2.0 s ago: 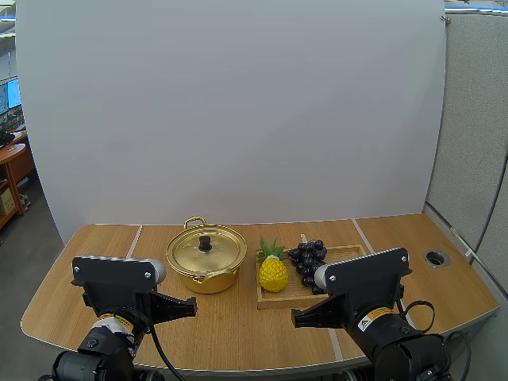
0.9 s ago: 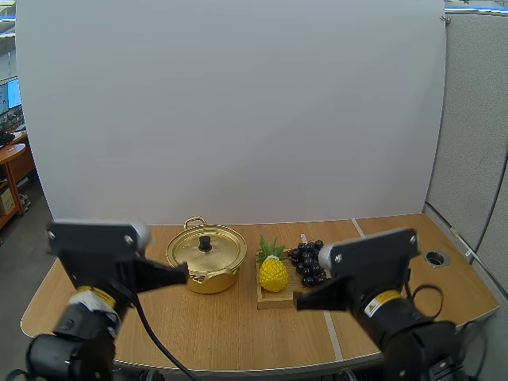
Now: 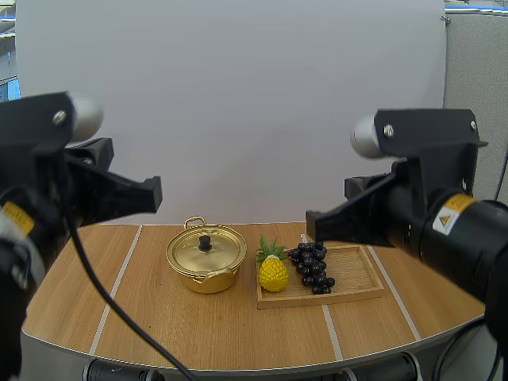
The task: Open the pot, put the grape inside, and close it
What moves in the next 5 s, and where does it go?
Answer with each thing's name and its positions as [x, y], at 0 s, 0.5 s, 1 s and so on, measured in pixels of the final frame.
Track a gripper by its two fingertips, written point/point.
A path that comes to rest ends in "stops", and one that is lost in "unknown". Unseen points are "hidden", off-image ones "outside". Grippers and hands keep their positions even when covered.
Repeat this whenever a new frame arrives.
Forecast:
gold pot lid with black knob: [206, 249] [206, 249] [206, 249] [206, 249] [206, 249] [206, 249] [206, 249] [206, 249] [206, 249] [206, 248] [204, 211]
left gripper: [102, 146]/[108, 145] [132, 164]/[138, 163] [162, 182]/[167, 182] [182, 198]/[187, 198] [187, 211]/[199, 213] [192, 218]/[207, 223] [196, 227]/[215, 233] [197, 237]/[218, 243] [197, 242]/[219, 248] [200, 242]/[214, 247] [199, 204]/[209, 207]
right gripper: [348, 187]/[354, 186] [338, 203]/[344, 203] [329, 220]/[334, 219] [325, 227]/[330, 227] [315, 228]/[343, 227] [307, 224]/[351, 221] stops

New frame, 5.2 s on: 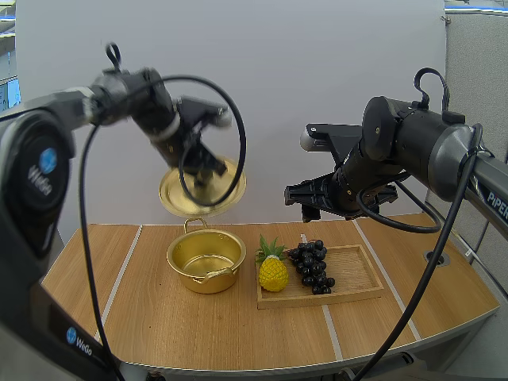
gold pot lid with black knob: [202, 187] [179, 94] [156, 0] hidden hidden hidden hidden hidden hidden hidden hidden
bunch of dark grapes: [311, 265] [311, 265] [311, 265] [311, 265] [311, 265] [311, 265] [311, 265] [310, 263] [310, 249] [301, 212] [259, 190]
right gripper: [306, 221]/[350, 218] [305, 221]/[350, 218] [305, 221]/[349, 218] [301, 232]/[342, 229] [298, 243]/[334, 240] [296, 254]/[328, 251] [296, 265]/[325, 262] [300, 260]/[318, 258] [301, 241]/[318, 240] [293, 203]/[310, 202] [252, 181]/[268, 180]

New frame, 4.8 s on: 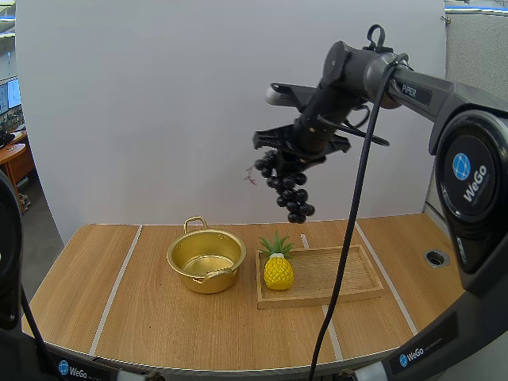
bunch of dark grapes: [285, 184] [219, 198] [202, 223] [205, 241] [203, 251] [202, 256] stops
right gripper: [279, 175]/[294, 174] [211, 190]/[227, 190] [193, 217]/[209, 216] [197, 237]/[212, 236] [199, 252]/[214, 251] [198, 261]/[217, 258] [194, 237]/[219, 232] [189, 205]/[220, 199] [184, 173]/[221, 165] [216, 182]/[248, 190] [248, 191]/[275, 215]

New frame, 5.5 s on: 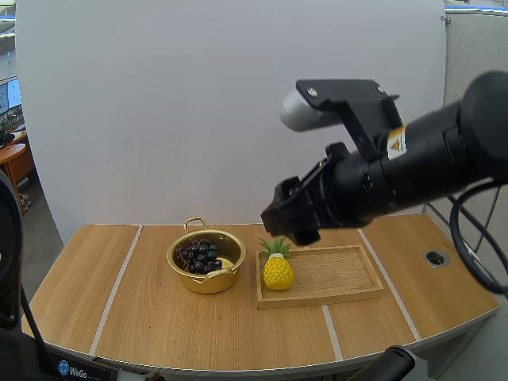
gold pot lid with black knob: hidden hidden hidden hidden hidden hidden [154, 32] [170, 126] [184, 205] [193, 220] [201, 236]
left gripper: outside outside outside outside outside outside [146, 21]/[158, 24] [164, 116]/[175, 120] [180, 195]/[190, 199] [188, 212]/[198, 216] [197, 228]/[206, 232]
right gripper: [279, 200]/[302, 240] [295, 216]/[308, 231] [303, 222]/[311, 226] [305, 221]/[312, 223] [312, 217]/[319, 219] [316, 216]/[322, 217] stops

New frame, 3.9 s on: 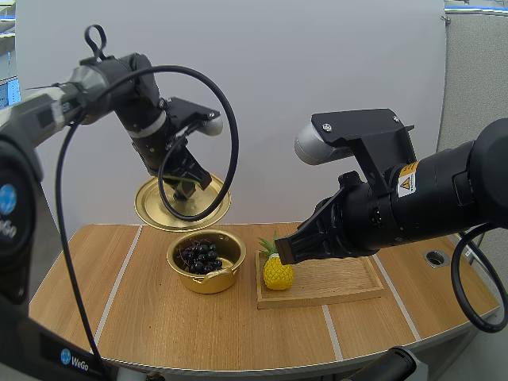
gold pot lid with black knob: [183, 202] [191, 217] [200, 233] [206, 246] stops
left gripper: [178, 192]/[188, 196] [186, 209]/[196, 212] [195, 225]/[205, 229] [202, 238]/[211, 242] [201, 239]/[211, 243] [200, 238]/[210, 242] [200, 239]/[209, 243] [199, 242]/[214, 249] [197, 224]/[218, 233] [192, 160]/[212, 167] [155, 87]/[177, 88]

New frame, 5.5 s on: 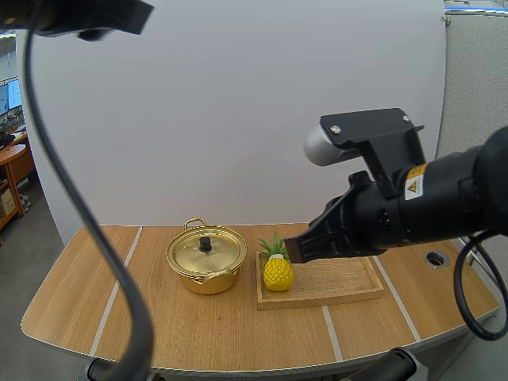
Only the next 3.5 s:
left gripper: [87, 34]/[107, 25] [24, 10]/[63, 11] [67, 163]/[80, 161] [102, 192]/[109, 192] [106, 231]/[111, 231] [120, 259]/[125, 259] [129, 277]/[134, 277] [129, 281]/[134, 281]
right gripper: [325, 215]/[332, 217] [337, 221]/[343, 221] [352, 200]/[358, 199] [341, 194]/[347, 193] [330, 238]/[336, 237] [331, 266]/[336, 265] [332, 283]/[337, 283] [333, 283]/[337, 283]

